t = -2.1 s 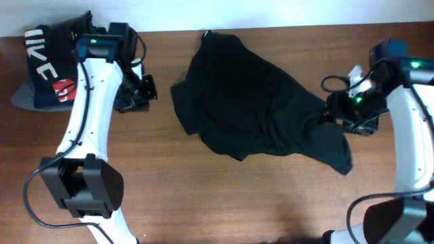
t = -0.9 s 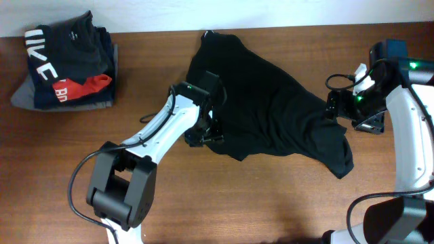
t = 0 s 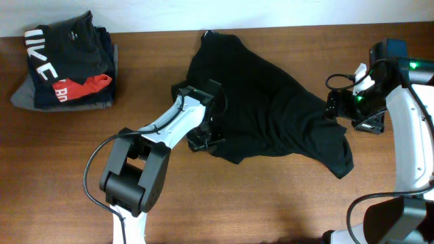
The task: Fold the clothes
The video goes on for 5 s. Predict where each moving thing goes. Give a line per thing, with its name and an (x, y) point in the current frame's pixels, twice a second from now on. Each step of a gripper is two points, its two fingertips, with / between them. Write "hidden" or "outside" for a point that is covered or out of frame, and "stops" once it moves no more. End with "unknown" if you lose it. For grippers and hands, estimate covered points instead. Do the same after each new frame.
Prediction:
black t-shirt: (255, 109) (246, 114) (241, 117) (241, 117) (241, 117) (241, 117) (242, 117) (244, 118) stops
robot's left gripper: (212, 148)/(212, 148) (171, 158)/(171, 158) (160, 159)/(160, 159) (160, 157)/(160, 157) (160, 156)/(160, 156) (160, 156)/(160, 156) (160, 156)/(160, 156) (160, 156)/(161, 156) (156, 160)/(159, 160) (152, 155)/(167, 156) (177, 143)/(194, 143)
robot's right gripper: (323, 117)/(354, 127) (323, 118)/(354, 127) (311, 131)/(337, 140) (304, 137)/(321, 144) (300, 149)/(316, 158) (304, 148)/(309, 151) (337, 134)/(337, 134) (362, 125)/(362, 125) (356, 147)/(357, 148) (331, 139)/(364, 154) (336, 105)/(367, 117)

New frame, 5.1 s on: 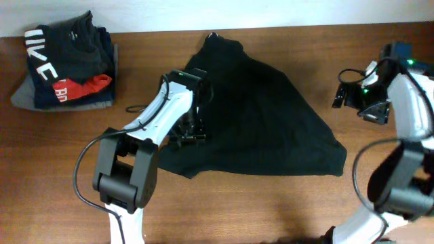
black t-shirt: (246, 121) (246, 121) (246, 121) (246, 121) (246, 121) (251, 113) (259, 109) (261, 109) (261, 109) (260, 108) (254, 103)
robot's left gripper: (182, 143)/(199, 143) (191, 142)/(208, 142) (192, 143)/(208, 143) (192, 142)/(209, 142) (192, 142)/(209, 142) (192, 142)/(209, 142) (191, 141)/(210, 142) (183, 152)/(206, 153) (187, 167)/(207, 168) (198, 166)/(198, 166) (167, 110)/(167, 110)
robot's right gripper: (332, 107)/(362, 119) (322, 118)/(339, 127) (319, 116)/(332, 124) (319, 124)/(336, 132) (325, 128)/(325, 129) (337, 101)/(337, 101) (333, 76)/(356, 82) (326, 92)/(360, 101) (334, 88)/(369, 98) (333, 89)/(369, 100) (307, 90)/(344, 97)

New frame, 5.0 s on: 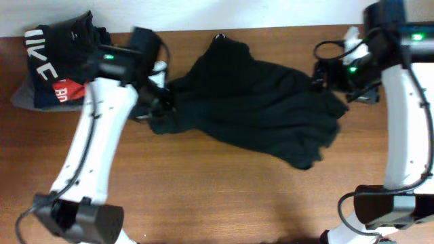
black t-shirt: (254, 103) (224, 117) (222, 117) (222, 117) (222, 117) (217, 120) stops
robot's left gripper: (167, 110)/(167, 110) (149, 102)/(149, 102) (134, 103)/(134, 103) (132, 104)/(133, 104) (131, 107)/(133, 106) (131, 107)/(133, 107) (127, 110)/(136, 107) (129, 126)/(144, 122) (127, 156)/(156, 149) (111, 160)/(140, 150) (112, 158)/(142, 148)
robot's right gripper: (307, 90)/(344, 97) (265, 122)/(300, 122) (275, 143)/(314, 147) (256, 178)/(289, 185) (256, 175)/(282, 183) (254, 177)/(278, 185) (257, 180)/(275, 187) (261, 180)/(269, 183) (273, 173)/(280, 177) (293, 168)/(300, 172) (313, 171)/(314, 171)

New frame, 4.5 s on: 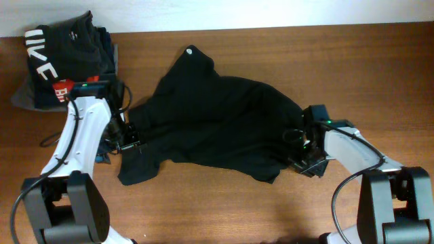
black t-shirt: (214, 122) (214, 122) (214, 122) (214, 122) (214, 122) (214, 122) (214, 122) (214, 122) (216, 124) (221, 127) (222, 127)
robot's left gripper: (111, 160)/(140, 150) (112, 158)/(142, 148) (113, 157)/(144, 146) (116, 157)/(147, 145) (116, 157)/(147, 145) (116, 158)/(147, 146) (116, 158)/(147, 146) (116, 158)/(147, 146) (116, 159)/(147, 147) (128, 181)/(157, 169) (139, 178)/(167, 167)
robot's right gripper: (293, 168)/(300, 172) (313, 171)/(314, 171) (292, 174)/(305, 181) (262, 171)/(281, 178) (264, 172)/(283, 179) (264, 174)/(283, 181) (268, 175)/(279, 179) (274, 178)/(274, 178) (306, 163)/(306, 163) (329, 158)/(329, 158) (332, 159)/(332, 159)

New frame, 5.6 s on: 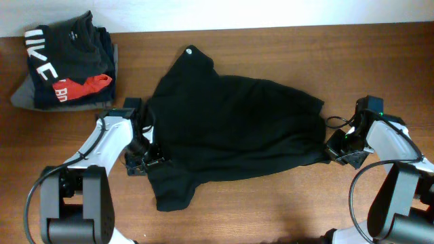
black t-shirt: (222, 127) (222, 127) (222, 127) (222, 127) (220, 122) (210, 140) (252, 163) (231, 78) (231, 46) (227, 95) (227, 95)
robot's left gripper: (146, 172)/(171, 163) (143, 180)/(169, 171) (146, 173)/(168, 165) (156, 172)/(156, 172) (145, 131)/(145, 131) (124, 127)/(124, 127) (112, 118)/(112, 118) outside (129, 37)/(131, 36) (158, 108)/(159, 107) (144, 124)/(172, 119)
robot's right gripper: (332, 159)/(332, 159) (332, 159)/(332, 159) (332, 159)/(332, 159) (332, 161)/(332, 161) (353, 132)/(353, 132) (375, 118)/(376, 118) (398, 112)/(398, 112) (376, 16)/(376, 16) (360, 57)/(360, 58) (319, 117)/(321, 118) (308, 119)/(338, 130)

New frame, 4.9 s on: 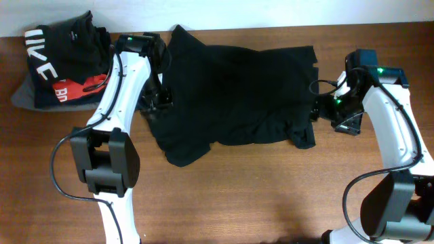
robot's left gripper: (154, 119)/(166, 116) (150, 132)/(183, 128) (147, 140)/(181, 137) (147, 153)/(182, 147) (156, 161)/(187, 152) (161, 160)/(188, 151) (170, 159)/(182, 155) (172, 158)/(181, 155) stops
robot's right gripper: (309, 119)/(336, 130) (307, 120)/(339, 132) (307, 120)/(339, 131) (307, 120)/(339, 131) (307, 120)/(339, 131) (307, 121)/(339, 132) (307, 121)/(339, 132) (307, 121)/(337, 130) (285, 131)/(312, 136) (283, 135)/(306, 140) (283, 139)/(301, 144)

